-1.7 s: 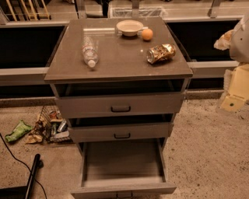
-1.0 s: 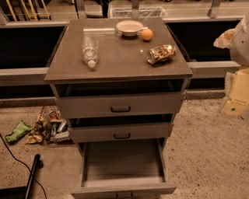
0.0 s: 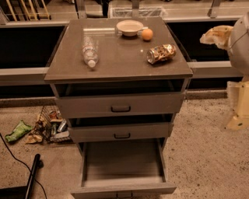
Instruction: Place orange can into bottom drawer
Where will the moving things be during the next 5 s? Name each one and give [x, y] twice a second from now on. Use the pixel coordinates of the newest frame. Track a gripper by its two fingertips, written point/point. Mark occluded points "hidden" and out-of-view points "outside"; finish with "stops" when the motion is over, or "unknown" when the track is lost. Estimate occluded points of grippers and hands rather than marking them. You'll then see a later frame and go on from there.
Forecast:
robot gripper: [200, 40]/[225, 128] [200, 38]/[224, 123] [200, 36]/[222, 111] [198, 34]/[217, 98] [194, 34]/[210, 93] [189, 32]/[204, 86] [185, 31]/[197, 79] [180, 29]/[191, 74] [176, 28]/[185, 73] [172, 28]/[180, 72] [170, 28]/[177, 70]

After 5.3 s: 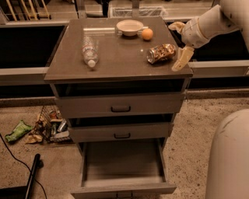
orange can: [161, 54] [161, 54] [161, 54] [160, 53] [159, 52] [158, 51] [156, 47] [156, 48] [151, 52] [147, 61] [144, 76]
robot gripper: [168, 27]/[173, 70] [167, 28]/[169, 69] [165, 28]/[165, 68] [159, 37]/[159, 62] [157, 42]/[157, 58] [156, 41]/[156, 57] [155, 37]/[157, 53] [155, 39]/[157, 55] [151, 42]/[153, 59] [147, 50]/[149, 68] [143, 65]/[145, 83]

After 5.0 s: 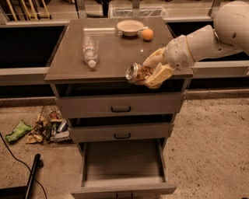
orange can: [144, 76] [145, 80] [148, 98] [151, 116] [152, 126] [153, 133] [153, 140] [153, 142] [151, 147] [150, 149] [150, 153]
robot gripper: [143, 65]/[145, 83] [143, 69]/[145, 87] [147, 88]/[146, 104] [151, 106]/[148, 121] [152, 116]/[148, 131] [153, 124]/[149, 137] [153, 131]/[151, 144] [153, 133]/[150, 145] [152, 138]/[148, 150] [151, 141]/[147, 153] [151, 145]/[147, 156]

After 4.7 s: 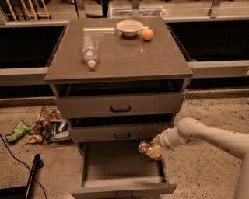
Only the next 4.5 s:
orange can: [150, 150] [150, 154] [149, 157] [148, 159] [146, 162] [144, 163] [143, 163] [142, 163] stops
robot gripper: [151, 142]/[147, 154] [151, 146]/[148, 157] [150, 149]/[147, 160] [148, 152]/[145, 162] [147, 155]/[143, 165] [146, 155]/[141, 165] [145, 155]/[140, 165] [144, 155]/[139, 166] [144, 155]/[139, 166] [145, 153]/[139, 166]

